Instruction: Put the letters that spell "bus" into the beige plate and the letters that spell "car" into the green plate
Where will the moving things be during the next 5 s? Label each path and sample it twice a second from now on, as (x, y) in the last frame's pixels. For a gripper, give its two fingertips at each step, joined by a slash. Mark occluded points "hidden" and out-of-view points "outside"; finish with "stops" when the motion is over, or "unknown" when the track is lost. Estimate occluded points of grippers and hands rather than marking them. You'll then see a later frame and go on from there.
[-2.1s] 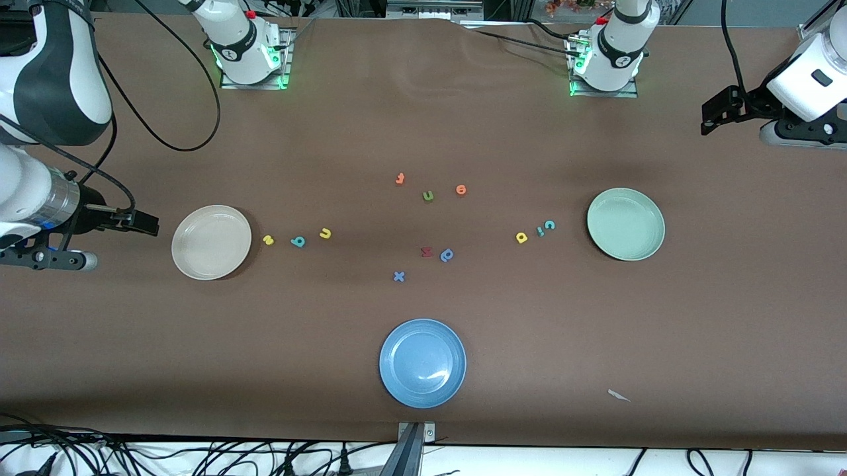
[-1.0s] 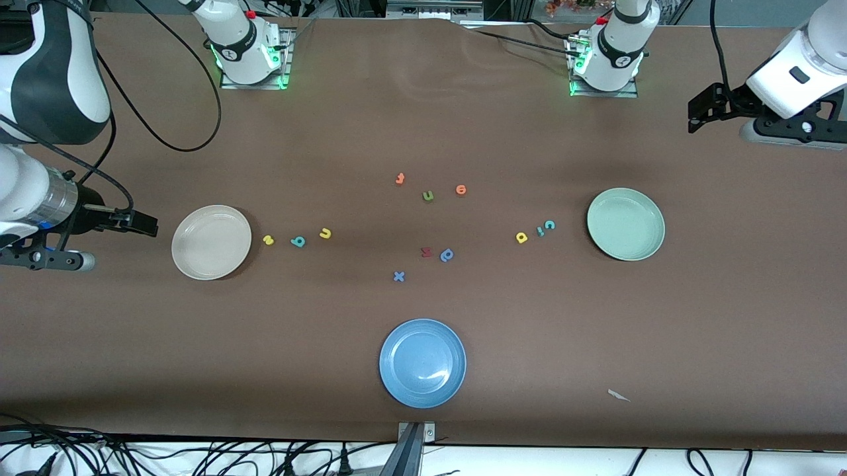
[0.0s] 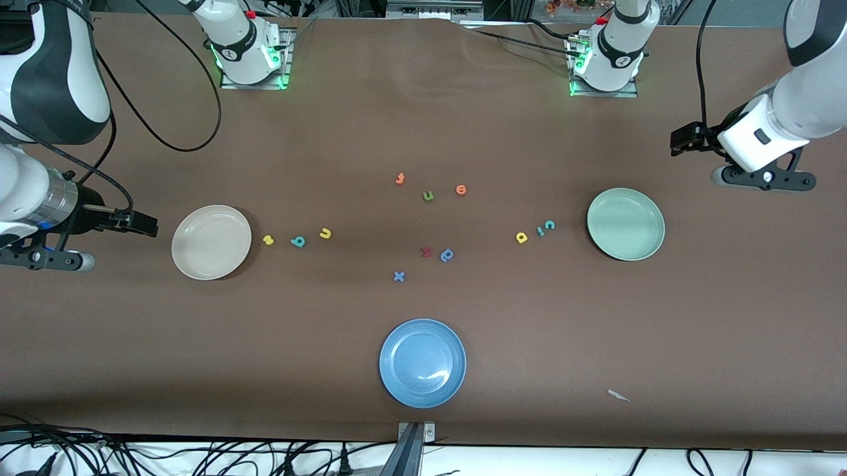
robot's left gripper: (675, 150)/(724, 155) (673, 151)/(723, 157) (685, 158)/(737, 163) (700, 158)/(754, 163) (703, 159)/(756, 162) (704, 159)/(757, 163) (690, 173)/(739, 177) (687, 174)/(736, 179) (679, 174)/(726, 176) (593, 190)/(634, 190) (565, 199)/(602, 200)
robot's right gripper: (107, 227)/(154, 233) (107, 227)/(154, 233) (107, 227)/(154, 233) (107, 227)/(154, 233) (107, 227)/(154, 233) (107, 227)/(154, 233) (107, 227)/(154, 233) (108, 227)/(155, 233) (154, 231)/(200, 237) (236, 238)/(276, 247) (285, 241)/(320, 251)

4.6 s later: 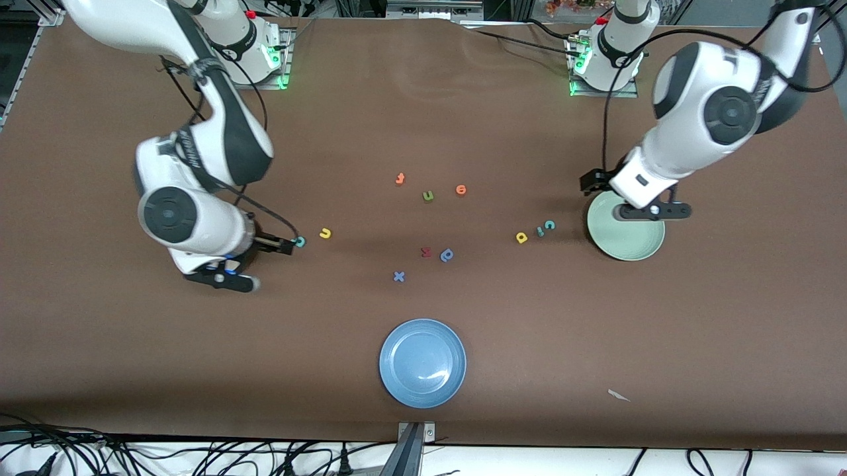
robot's left gripper: (587, 190)/(628, 190) (564, 200)/(600, 200) (544, 211)/(578, 213) (533, 214)/(565, 217) (540, 214)/(572, 221) (538, 216)/(567, 222) (541, 218)/(563, 223) (537, 218)/(558, 222) (543, 221)/(554, 223) (544, 221)/(554, 223) (561, 227)/(571, 229)
robot's right gripper: (243, 239)/(283, 248) (288, 240)/(323, 250) (306, 234)/(336, 246) (313, 230)/(338, 240) (319, 233)/(339, 241) (324, 235)/(333, 239) (317, 237)/(326, 240) (237, 249)/(248, 251) (181, 250)/(192, 250) (182, 249)/(195, 248) (190, 256)/(226, 254)

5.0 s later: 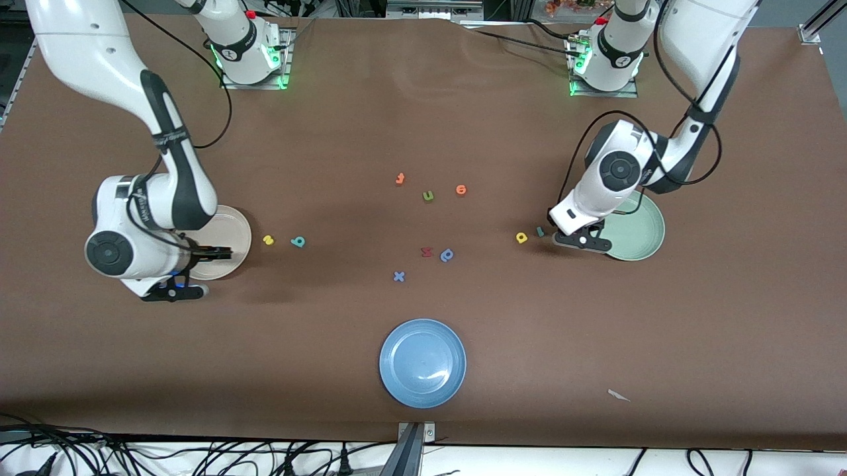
robot's left gripper: (560, 227)/(570, 229) (597, 222)/(608, 225) (613, 219)/(630, 224) (595, 219)/(623, 225) (552, 229)/(579, 235) (539, 231)/(562, 235) (534, 232)/(554, 235) (536, 234)/(549, 236) (538, 233)/(544, 234) (538, 233)/(541, 233) (588, 233)/(592, 234)
robot's right gripper: (190, 256)/(225, 254) (245, 246)/(279, 252) (277, 243)/(308, 254) (286, 238)/(314, 249) (289, 237)/(314, 246) (290, 237)/(314, 246) (287, 235)/(309, 243) stops

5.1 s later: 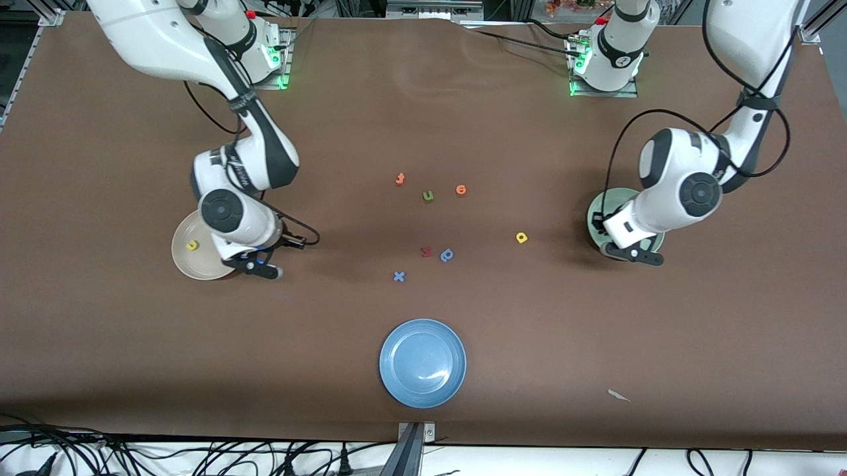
yellow letter a: (521, 238) (521, 238) (521, 238) (521, 238) hidden hidden hidden (556, 244) (607, 234) (634, 234) (641, 245)
robot's left gripper: (600, 230)/(604, 231) (605, 224)/(626, 230) (554, 222)/(578, 227) (523, 229)/(546, 232) (507, 232)/(530, 235) (514, 235)/(526, 237) (515, 236)/(526, 238) (549, 239)/(561, 242) (611, 223)/(623, 228) (624, 212)/(646, 220) (630, 210)/(666, 224)
robot's right gripper: (283, 240)/(296, 243) (219, 247)/(233, 248) (208, 244)/(221, 245) (209, 248)/(244, 250) (244, 244)/(274, 249) (261, 239)/(286, 244) (264, 240)/(286, 244) (259, 239)/(282, 244) (258, 239)/(281, 243) (261, 239)/(283, 243) (267, 241)/(279, 243)

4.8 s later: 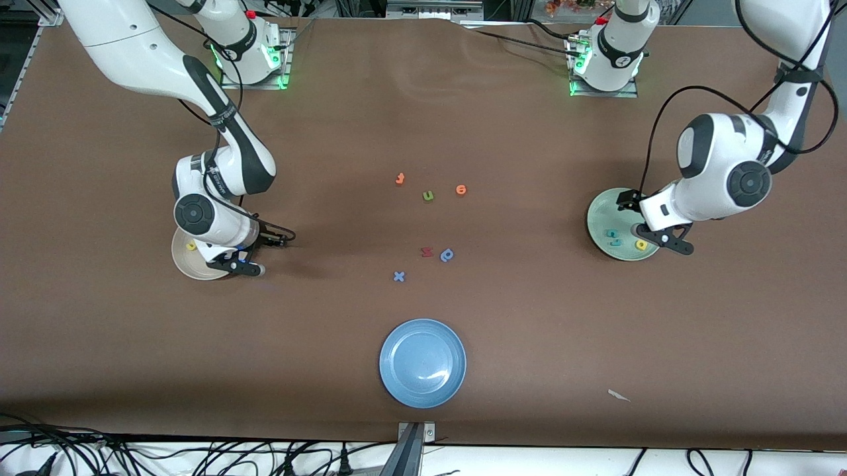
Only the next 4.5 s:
robot's left gripper: (622, 207)/(654, 221) (660, 203)/(703, 220) (699, 143)/(752, 156) (710, 103)/(764, 115) (711, 107)/(763, 118) (711, 108)/(763, 120) (711, 110)/(763, 121) (710, 126)/(763, 137) (701, 107)/(752, 117) (701, 109)/(752, 120)
robot's right gripper: (263, 240)/(282, 243) (268, 241)/(278, 243) (250, 244)/(261, 246) (207, 239)/(218, 240) (196, 232)/(215, 232) (142, 238)/(184, 241) (98, 245)/(148, 249) (96, 238)/(147, 241) (106, 233)/(156, 234) (110, 215)/(159, 216)

